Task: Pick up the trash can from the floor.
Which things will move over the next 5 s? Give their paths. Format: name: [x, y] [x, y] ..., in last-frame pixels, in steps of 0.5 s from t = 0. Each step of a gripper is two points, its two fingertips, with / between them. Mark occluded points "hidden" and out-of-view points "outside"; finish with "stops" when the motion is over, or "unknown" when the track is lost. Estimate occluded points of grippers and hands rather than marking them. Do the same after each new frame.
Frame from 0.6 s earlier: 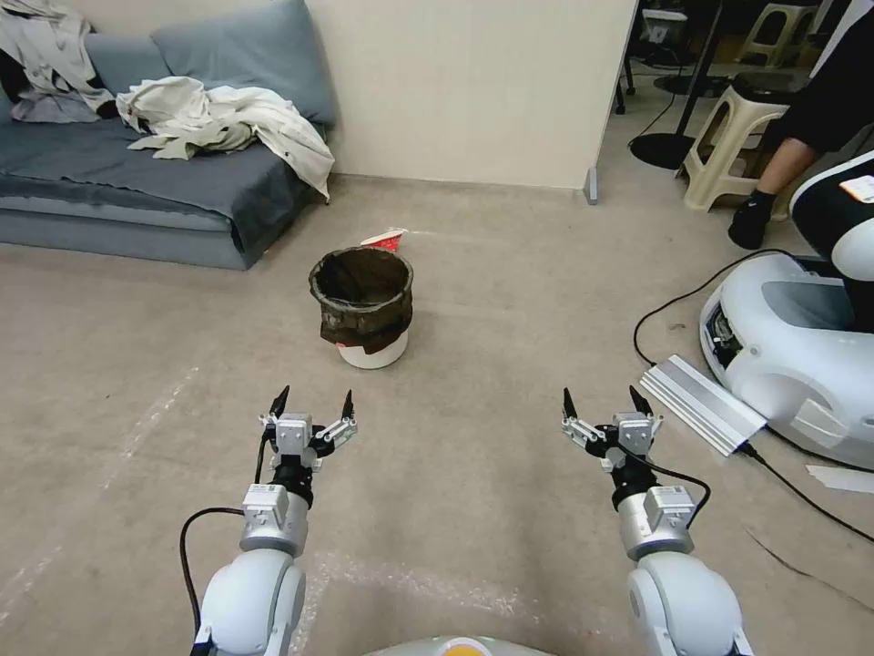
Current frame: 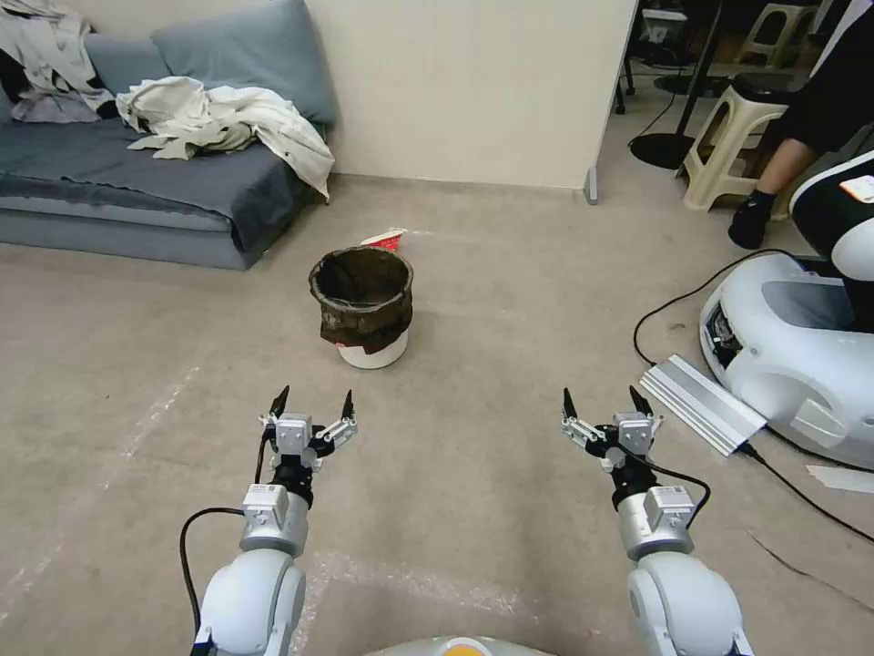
trash can with black liner: [363, 306] [363, 306] [363, 306] [363, 306] [379, 305] [395, 303] [411, 302] [410, 321] [408, 342] [404, 373] [402, 399]
robot's left gripper: [290, 387]/[353, 390] [290, 387]/[353, 390] [283, 373]/[355, 374] [266, 391]/[340, 390] [276, 391]/[348, 391] [275, 389]/[348, 390] [273, 388]/[346, 388] [270, 388]/[343, 387] [268, 388]/[341, 387] [267, 385]/[340, 383] [270, 380]/[341, 379]
robot's right gripper: [630, 383]/[566, 385] [630, 383]/[566, 385] [661, 384]/[587, 384] [661, 389]/[588, 390] [664, 386]/[591, 386] [664, 386]/[591, 385] [660, 389]/[588, 389] stops

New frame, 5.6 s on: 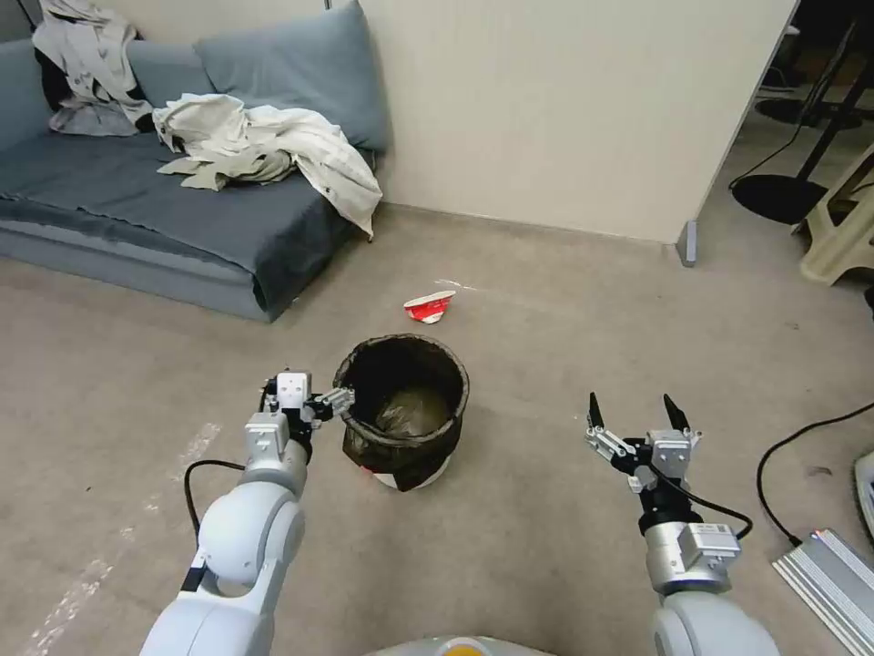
trash can with black liner: [402, 410] [402, 410] [402, 410] [402, 410] [401, 410] [401, 411] [400, 411] [417, 418] [419, 405] [423, 383] [422, 385]
robot's left gripper: [289, 370]/[350, 370] [290, 386]/[348, 384] [298, 391]/[353, 389] [311, 395]/[366, 393] [319, 403]/[372, 401] [323, 405]/[376, 401] [341, 408]/[368, 406] [355, 410]/[359, 410] [360, 386]/[361, 385] [358, 349]/[359, 349] [358, 350]/[359, 350]
robot's right gripper: [666, 392]/[593, 390] [662, 392]/[590, 390] [658, 393]/[587, 392] [655, 394]/[584, 393] [652, 395]/[583, 394] [648, 397]/[579, 396] [647, 397]/[578, 395] [645, 398]/[578, 397] [647, 397]/[579, 396] [646, 391]/[578, 390] [652, 390]/[583, 388]

